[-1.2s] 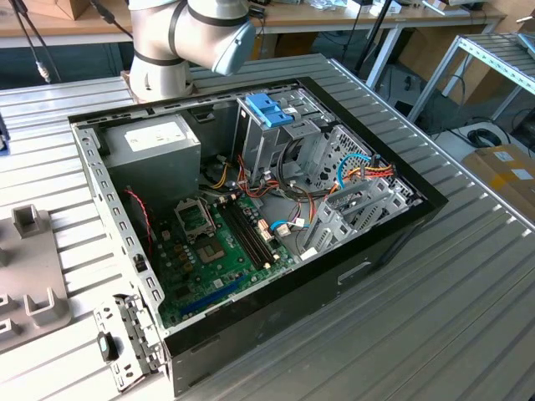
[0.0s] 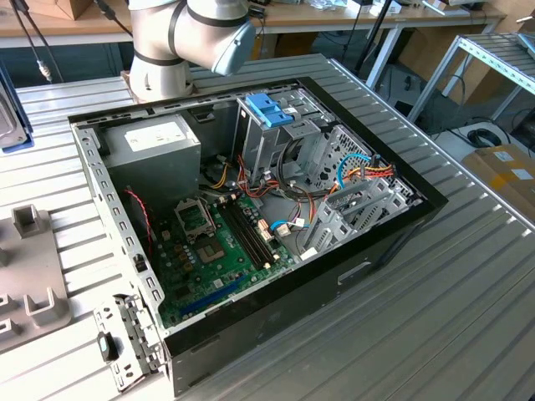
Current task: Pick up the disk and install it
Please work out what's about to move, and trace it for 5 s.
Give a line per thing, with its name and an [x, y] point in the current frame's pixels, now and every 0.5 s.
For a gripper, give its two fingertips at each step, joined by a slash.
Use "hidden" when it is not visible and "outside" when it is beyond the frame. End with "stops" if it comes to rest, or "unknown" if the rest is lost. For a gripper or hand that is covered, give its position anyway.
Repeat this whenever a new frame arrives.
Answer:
hard disk in blue caddy: [0, 74] [0, 74] [0, 75] [0, 76] [0, 77] [0, 81] [0, 85] [0, 89] stops

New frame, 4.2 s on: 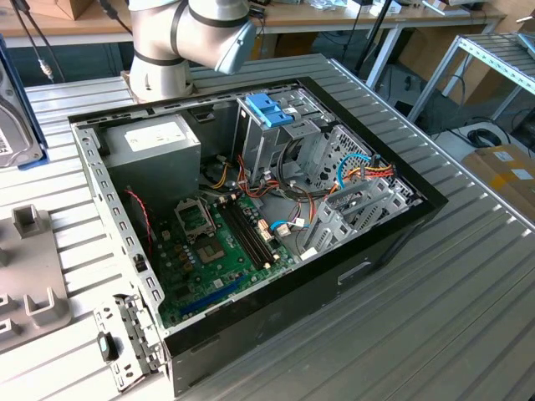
hard disk in blue caddy: [0, 91] [0, 91] [0, 91] [0, 90] [0, 90] [0, 90] [0, 89] [0, 89] [6, 88] [11, 88] [16, 87]

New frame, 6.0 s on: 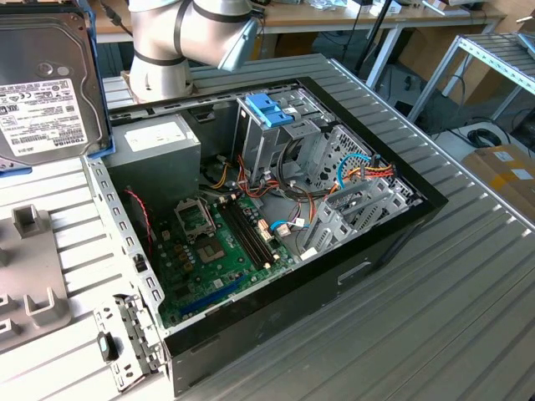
hard disk in blue caddy: [28, 86] [33, 86] [38, 86] [42, 86] [47, 85] [52, 85] [57, 85] [62, 84] [68, 84] [74, 84] [78, 83]
gripper: outside outside outside/[2, 81] [3, 60]/[8, 81] [8, 59]/[13, 80] [13, 59]/[19, 79] [20, 58]/[26, 79] [27, 58]/[33, 78] [33, 57]/[40, 77] [38, 57]/[45, 77] [44, 56]/[50, 76]

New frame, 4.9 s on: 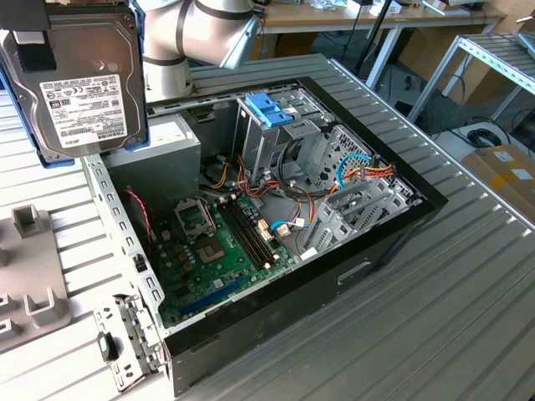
hard disk in blue caddy: [77, 84] [81, 83] [84, 83] [87, 82] [90, 82] [93, 82] [96, 81] [99, 81] [102, 81] [105, 81] [108, 80]
gripper: [43, 56]/[50, 76] [47, 56]/[54, 76] [51, 56]/[58, 75] [55, 55]/[62, 75] [59, 55]/[66, 74] [62, 55]/[70, 74] [66, 55]/[73, 74] [69, 54]/[77, 73] [73, 54]/[80, 73] [77, 54]/[85, 73] [80, 54]/[88, 73]

